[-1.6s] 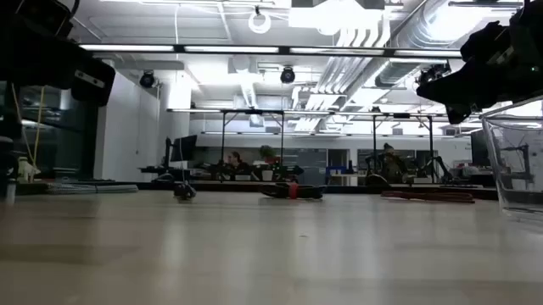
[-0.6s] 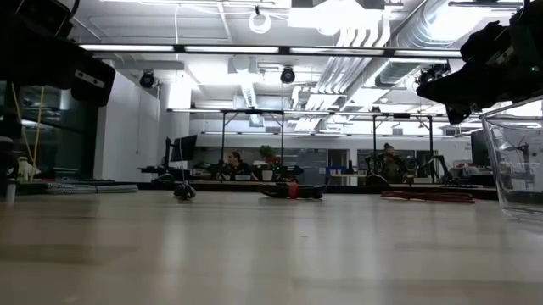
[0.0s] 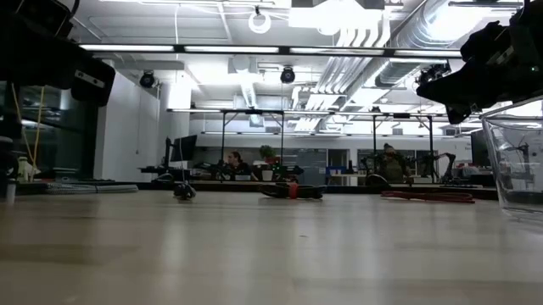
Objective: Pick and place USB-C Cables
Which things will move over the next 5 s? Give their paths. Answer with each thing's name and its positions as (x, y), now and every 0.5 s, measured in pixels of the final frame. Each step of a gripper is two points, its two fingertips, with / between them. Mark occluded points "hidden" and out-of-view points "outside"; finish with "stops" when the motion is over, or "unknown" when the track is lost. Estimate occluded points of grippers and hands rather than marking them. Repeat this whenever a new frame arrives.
robot's right gripper: (416, 93)/(416, 93) (416, 93)/(416, 93) (416, 93)/(416, 93) (416, 93)/(416, 93) (416, 93)/(416, 93) (416, 93)/(416, 93) (416, 93)/(416, 93) (416, 93)/(416, 93) (419, 19)/(419, 19) (338, 45)/(345, 56) (283, 134)/(293, 140)

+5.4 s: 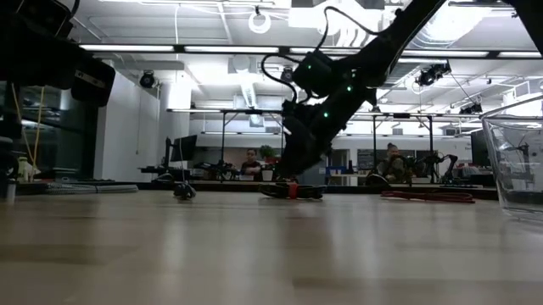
black coiled cable with red strap: (292, 191) (292, 191) (292, 191) (291, 190) (314, 163) (335, 84) (354, 16) (357, 11) (416, 5) (515, 48) hidden
robot's right gripper: (277, 173)/(287, 176) (279, 197)/(289, 196) (282, 201)/(289, 199) (287, 202)/(289, 201) (303, 202)/(304, 202) (316, 76)/(316, 79) (335, 13)/(334, 17) (336, 9)/(335, 13) (405, 10)/(403, 16) outside outside

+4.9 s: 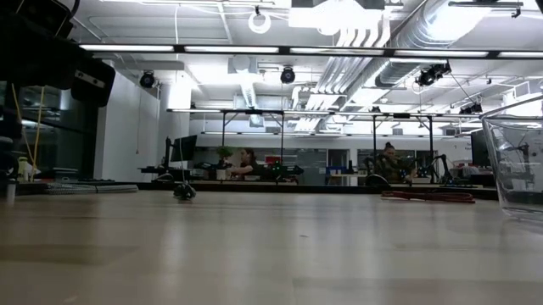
clear plastic container: (519, 159) (519, 159) (519, 158) (518, 158) (517, 158) (528, 154) stops
robot's left gripper: (79, 41)/(79, 40) (79, 41)/(79, 40) (79, 41)/(79, 40) (79, 41)/(79, 40) (79, 41)/(79, 40) (79, 41)/(79, 40) (79, 41)/(79, 40) (79, 41)/(79, 40) (79, 41)/(79, 40) (79, 41)/(79, 40) (107, 0)/(106, 0)
robot's right gripper: outside outside outside outside outside outside outside outside (398, 14)/(408, 25) (322, 61)/(327, 72) (315, 10)/(316, 29)

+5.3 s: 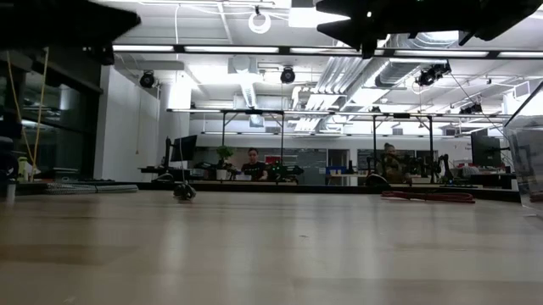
gray braided cable bundle: (92, 188) (92, 188) (92, 188) (92, 188) (92, 188) (92, 188) (92, 188) (92, 188) (92, 188) (94, 188) (106, 189)
robot's left gripper: (142, 12)/(140, 10) (148, 40)/(141, 27) (149, 42)/(142, 28) (150, 57)/(150, 43) (145, 91)/(158, 91) (132, 120)/(144, 123) (118, 143)/(129, 148) (110, 167)/(120, 175) (112, 176)/(122, 184) (114, 179)/(125, 185) (129, 182)/(140, 184)
robot's right gripper: (315, 9)/(317, 28) (315, 11)/(317, 31) (315, 11)/(317, 31) (315, 11)/(317, 31) (315, 12)/(317, 32) (315, 16)/(317, 35) (315, 16)/(317, 35) (315, 21)/(317, 39) stops

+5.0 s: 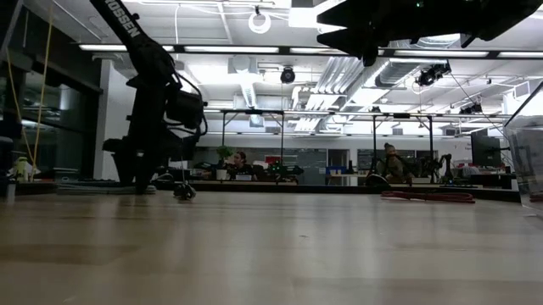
gray braided cable bundle: (106, 189) (122, 191) (122, 191) (115, 190) (114, 190) (114, 190) (114, 190) (116, 190) (135, 174) (191, 110) (207, 70)
robot's left gripper: (129, 182)/(140, 184) (156, 173)/(165, 174) (144, 176)/(152, 177) (133, 183)/(140, 185) (133, 183)/(141, 185) (133, 183)/(140, 185) (135, 183)/(138, 184) (140, 184)/(140, 184) (160, 174)/(160, 174) (207, 88)/(207, 88) (225, 28)/(225, 27)

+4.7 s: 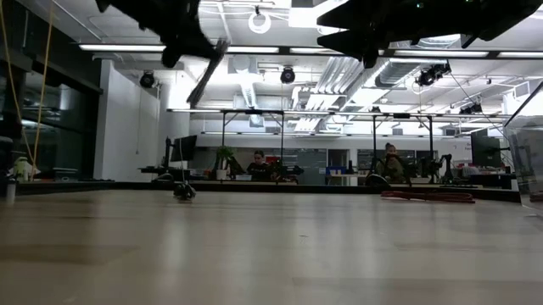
gray braided cable bundle: (208, 73) (207, 69) (199, 58) (201, 60) (204, 61) (204, 56) (211, 54) (215, 54) stops
robot's left gripper: (220, 49)/(220, 49) (213, 37)/(213, 37) (203, 26)/(203, 26) (205, 24)/(205, 24) (209, 28)/(209, 28) (208, 26)/(208, 26) (214, 21)/(214, 21) stops
robot's right gripper: (315, 23)/(317, 42) (315, 21)/(317, 40) (315, 19)/(317, 38) (304, 24)/(307, 44) (228, 32)/(235, 51) (198, 47)/(207, 65) (197, 44)/(206, 63) (197, 47)/(207, 67) (198, 50)/(207, 68) (202, 59)/(204, 63) (204, 61)/(204, 63)

